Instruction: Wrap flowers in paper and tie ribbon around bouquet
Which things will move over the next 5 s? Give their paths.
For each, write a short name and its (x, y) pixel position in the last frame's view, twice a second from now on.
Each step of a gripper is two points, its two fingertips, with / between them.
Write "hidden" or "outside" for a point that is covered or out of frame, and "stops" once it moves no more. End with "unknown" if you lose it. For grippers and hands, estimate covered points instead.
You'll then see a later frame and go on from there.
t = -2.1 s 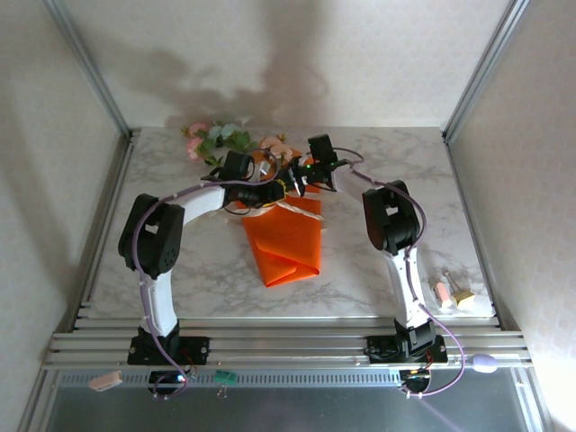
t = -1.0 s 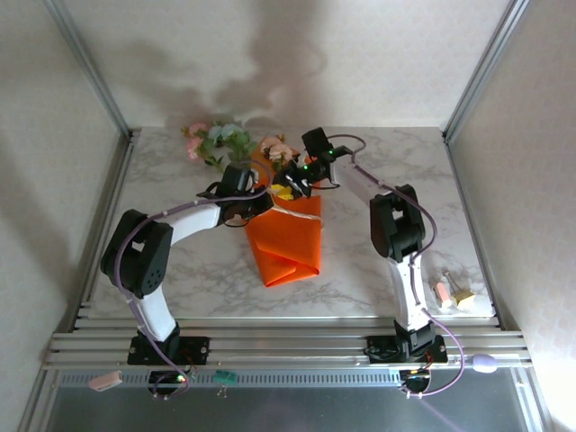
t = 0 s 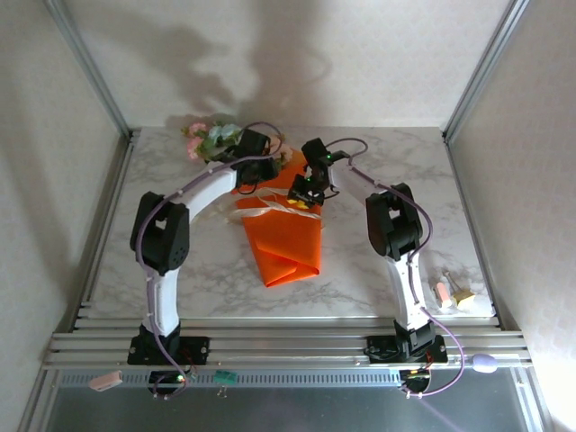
robot's left gripper: (261, 176)/(272, 172) (295, 184)/(313, 190) (298, 190)/(310, 195) (300, 178)/(300, 178) (258, 173)/(272, 172) (256, 172)/(272, 169) (257, 176)/(273, 172) (281, 173)/(301, 176) (282, 169)/(297, 172) (271, 163)/(271, 163) (226, 178)/(226, 178)
robot's right gripper: (291, 202)/(297, 205) (330, 180)/(337, 188) (335, 182)/(342, 189) (337, 185)/(343, 192) (324, 182)/(333, 190) (319, 188)/(325, 193) (321, 177)/(321, 177) (306, 153)/(307, 153) (306, 153)/(306, 153) (300, 143)/(309, 151) (273, 174)/(282, 178)

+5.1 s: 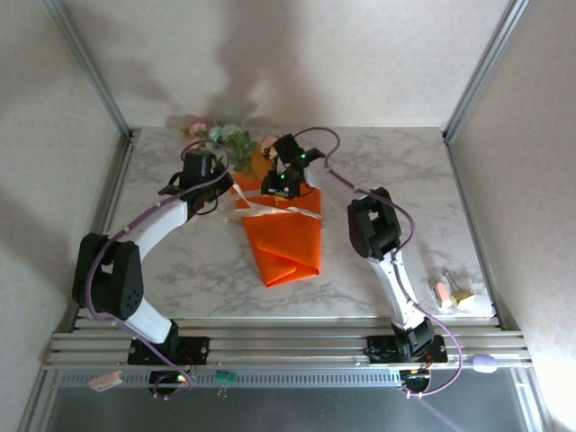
cream ribbon: (268, 205) (269, 205) (268, 205) (268, 205) (269, 203) (268, 206) (267, 211) (267, 210) (271, 214) (273, 217) (273, 221)
robot's left gripper: (227, 178)/(227, 178) (227, 194)/(227, 194) (224, 198)/(224, 198) (224, 199)/(224, 199) (223, 199)/(223, 199) (223, 194)/(223, 194) (223, 192)/(223, 192) (221, 187)/(221, 186) (226, 184)/(234, 174) (266, 211)/(272, 209) (274, 213)/(275, 212)
robot's right gripper: (266, 194)/(276, 196) (271, 191)/(283, 189) (263, 188)/(274, 185) (274, 194)/(280, 193) (270, 177)/(270, 177) (275, 213)/(276, 212) (277, 219)/(277, 219) (279, 222)/(279, 222) (279, 224)/(280, 224) (283, 230)/(284, 230) (281, 231)/(281, 231)

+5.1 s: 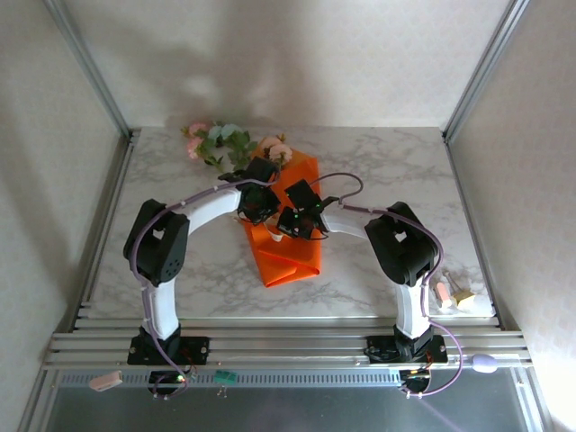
robot's left gripper: (272, 214)/(273, 214) (271, 209)/(273, 205) (269, 223)/(271, 216) (270, 222)/(272, 218) (270, 215)/(270, 215) (268, 196)/(268, 196) (266, 218)/(266, 218) (267, 221)/(267, 221) (273, 224)/(273, 224) (270, 229)/(270, 229) (268, 232)/(268, 232)
robot's right gripper: (281, 231)/(281, 231) (279, 229)/(280, 229) (279, 228)/(279, 229) (278, 228)/(279, 228) (278, 228)/(279, 228) (279, 225)/(279, 225) (282, 214)/(282, 214) (280, 203)/(280, 203) (279, 201)/(279, 202) (281, 211)/(285, 216) (281, 222)/(286, 227)

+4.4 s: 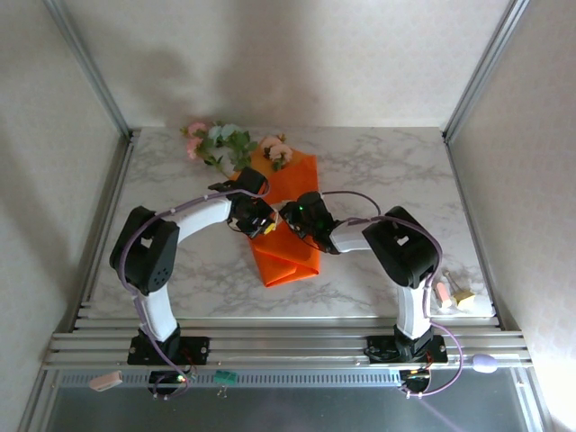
robot's left gripper: (270, 228)/(270, 228) (268, 232)/(268, 232) (266, 232)/(266, 232) (264, 229)/(264, 229) (262, 225)/(262, 225) (261, 233)/(261, 233) (269, 209)/(269, 209) (269, 212)/(269, 212) (266, 218)/(266, 218) (266, 218)/(266, 218) (263, 209)/(263, 209)
robot's right gripper: (281, 210)/(284, 216) (281, 219)/(285, 224) (288, 214)/(290, 216) (279, 211)/(280, 212) (274, 210)/(277, 211) (272, 219)/(276, 219) (281, 210)/(288, 211) (290, 199)/(297, 200) (280, 203)/(288, 202) (285, 208)/(285, 208) (288, 193)/(288, 193)

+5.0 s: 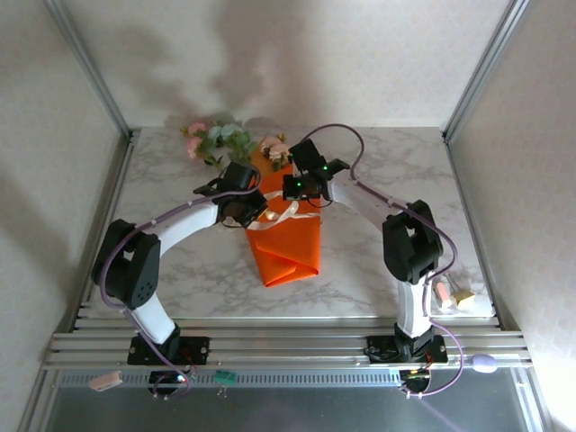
cream ribbon: (280, 212) (277, 212) (274, 215) (270, 226) (265, 231) (265, 226) (265, 225) (266, 227) (268, 228) stops
robot's left gripper: (263, 209)/(263, 209) (264, 205)/(264, 205) (263, 206)/(263, 206) (260, 207)/(260, 207) (264, 202)/(264, 202) (266, 204)/(266, 204) (266, 211)/(266, 211) (266, 218)/(266, 218) (267, 222)/(267, 222) (267, 228)/(267, 228) (265, 231)/(265, 231)
robot's right gripper: (288, 193)/(288, 193) (294, 197)/(294, 197) (293, 195)/(293, 195) (278, 230)/(278, 230) (271, 240)/(271, 240) (273, 220)/(273, 220) (270, 205)/(273, 209) (277, 222)/(284, 229) (287, 233)/(294, 237) (278, 201)/(285, 203) (279, 214)/(286, 210)

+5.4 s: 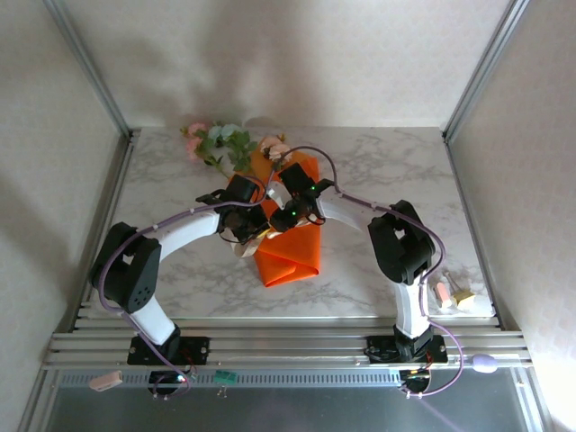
cream ribbon: (269, 231) (269, 231) (264, 231) (266, 226) (275, 217) (284, 209) (288, 206) (288, 208) (290, 209) (293, 210) (296, 211)
bouquet in orange paper: (270, 203) (270, 203) (270, 203) (270, 203) (270, 203) (270, 203) (269, 199) (268, 191) (266, 187) stops
robot's left gripper: (266, 231)/(266, 231) (266, 231)/(266, 231) (205, 223)/(213, 207) (219, 238)/(221, 227) (220, 239)/(220, 239) (197, 202)/(197, 202) (182, 218)/(182, 218) (166, 221)/(166, 221) (157, 222)/(157, 222) (156, 224)/(156, 224) (163, 219)/(163, 219)
robot's right gripper: (275, 224)/(283, 216) (281, 224)/(282, 222) (280, 215)/(280, 215) (281, 215)/(281, 215) (281, 213)/(281, 213) (322, 189)/(322, 189) (354, 192)/(355, 192) (373, 199)/(373, 199) (388, 201)/(389, 201) (408, 206)/(408, 206) (422, 219)/(423, 219)

